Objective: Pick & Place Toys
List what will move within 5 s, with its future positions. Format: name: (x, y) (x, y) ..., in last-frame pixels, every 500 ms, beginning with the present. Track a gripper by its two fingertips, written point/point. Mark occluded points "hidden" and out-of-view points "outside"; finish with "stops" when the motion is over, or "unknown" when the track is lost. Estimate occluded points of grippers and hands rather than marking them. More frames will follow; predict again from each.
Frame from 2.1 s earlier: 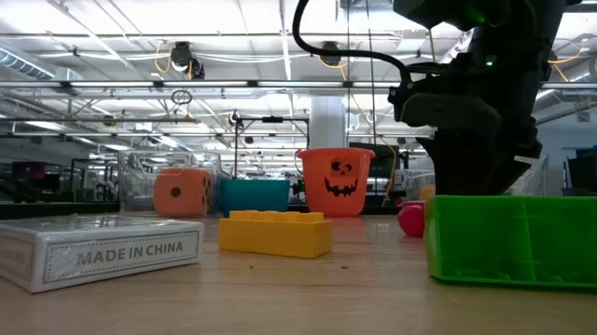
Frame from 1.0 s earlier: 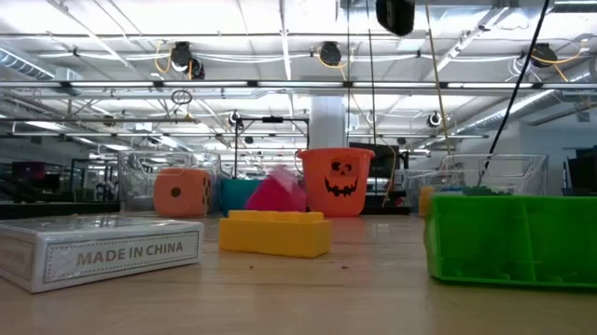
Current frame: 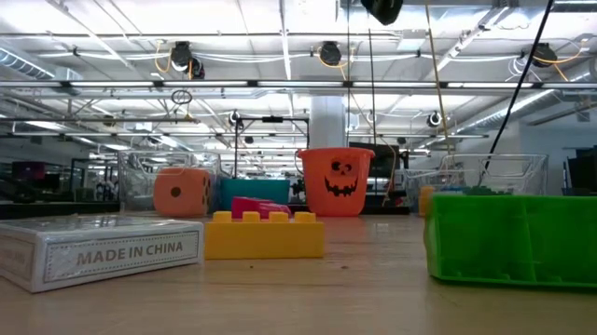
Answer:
pink plastic toy: (261, 212) (261, 212) (261, 212) (261, 212) (261, 212) (265, 212) (272, 212) (275, 212) (277, 212) (280, 212) (286, 212)
robot's left gripper: outside outside (240, 36)/outside (237, 140)/(262, 118) (217, 155)/(247, 123) (212, 194)/(248, 155) (233, 216)/(271, 175) (253, 221)/(291, 178) (256, 222)/(293, 181) (266, 218)/(301, 180) (281, 207)/(294, 193)
robot's right gripper: outside outside (457, 91)/(439, 138) (483, 101)/(462, 150) (515, 92)/(487, 146) (508, 93)/(482, 147) (503, 96)/(478, 148) (502, 95)/(478, 148) (504, 98)/(478, 149) (505, 99)/(478, 149) (509, 108)/(481, 155)

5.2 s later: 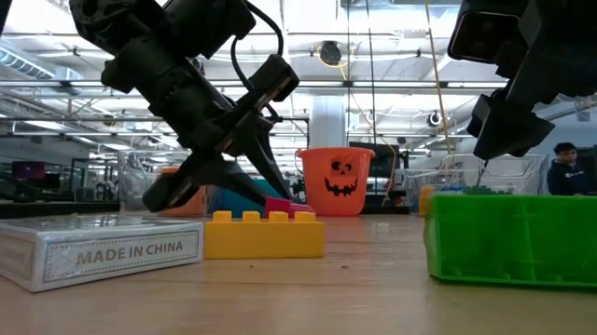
pink plastic toy: (288, 212) (315, 164) (331, 136) hidden hidden hidden hidden hidden hidden hidden hidden
robot's left gripper: (279, 208)/(289, 198) (302, 188)/(304, 186) (335, 41)/(335, 40) outside outside outside outside outside outside outside outside
robot's right gripper: (509, 108)/(481, 155) (507, 108)/(480, 155) (438, 37)/(423, 99) outside/(329, 10) outside outside outside outside outside outside outside

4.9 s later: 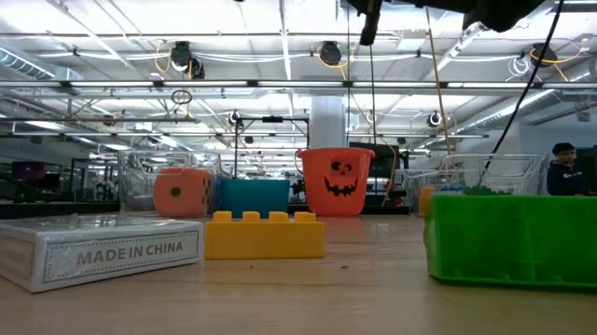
pink plastic toy: hidden (379, 19) (432, 87) (462, 133) (483, 168) (482, 174) (482, 180) (479, 184) hidden hidden hidden
robot's right gripper: outside (361, 7)/(364, 23) (429, 93)/(438, 98) (462, 139)/(475, 140) (481, 177)/(496, 176) (483, 185)/(498, 185) (476, 185)/(495, 184) (463, 175)/(483, 177) (387, 97)/(398, 111) outside/(343, 13) outside

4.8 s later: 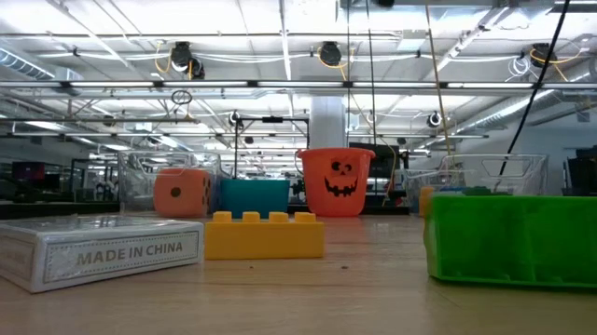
yellow building block: (264, 236) (264, 236) (264, 236) (264, 236) (266, 236) (261, 210) (287, 135) (367, 73) (448, 103) (462, 165) (451, 184)
robot's right gripper: outside outside outside (265, 141)/(258, 168) (286, 233)/(280, 228) (283, 242)/(279, 237) (281, 116)/(281, 124) (378, 74)/(384, 77) (444, 100)/(453, 100) (458, 164)/(470, 165) (450, 184)/(463, 184)

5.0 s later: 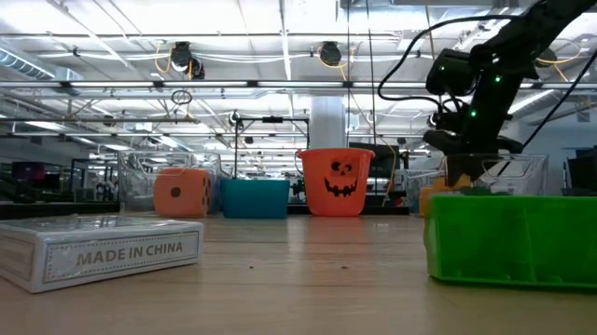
white playing card box: (91, 249) (91, 249) (91, 249) (91, 249) (91, 249) (91, 249) (91, 249) (116, 245) (181, 234) (217, 229) (231, 227)
robot's left gripper: outside outside outside outside outside outside outside outside (120, 243)/(149, 223) (212, 199)/(236, 178) (206, 153)/(225, 135)
robot's right gripper: (450, 184)/(463, 184) (445, 186)/(460, 186) (430, 163)/(447, 166) (402, 74)/(407, 94) outside/(393, 23) outside/(399, 27) (392, 37)/(386, 92) (385, 29)/(381, 85) (383, 33)/(379, 87) (381, 37)/(377, 90) (368, 49)/(367, 97)

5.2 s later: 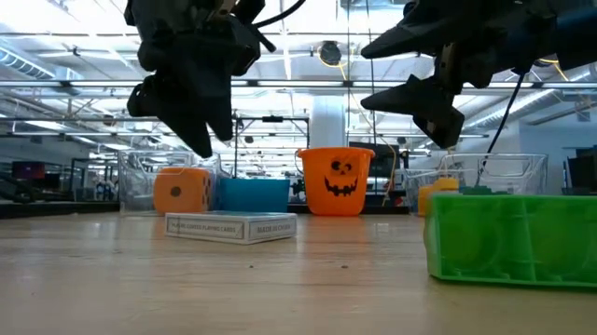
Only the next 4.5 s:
white playing card box: (231, 227) (231, 227) (233, 227) (229, 228) (214, 230) (198, 233) (192, 234) stops
robot's left gripper: (210, 154)/(228, 137) (202, 189)/(223, 174) (201, 200)/(224, 187) (189, 228)/(214, 215) (164, 220)/(188, 202) (228, 65)/(220, 32) (226, 78)/(200, 59) (216, 118)/(168, 78) (220, 183)/(160, 173) (239, 201)/(190, 205)
robot's right gripper: (365, 59)/(365, 104) (368, 69)/(369, 113) (368, 71)/(369, 114) (368, 71)/(370, 115) (373, 84)/(375, 126) (385, 87)/(381, 127) (389, 101)/(386, 138) (393, 112)/(391, 147) (397, 121)/(396, 155) (400, 129)/(401, 162)

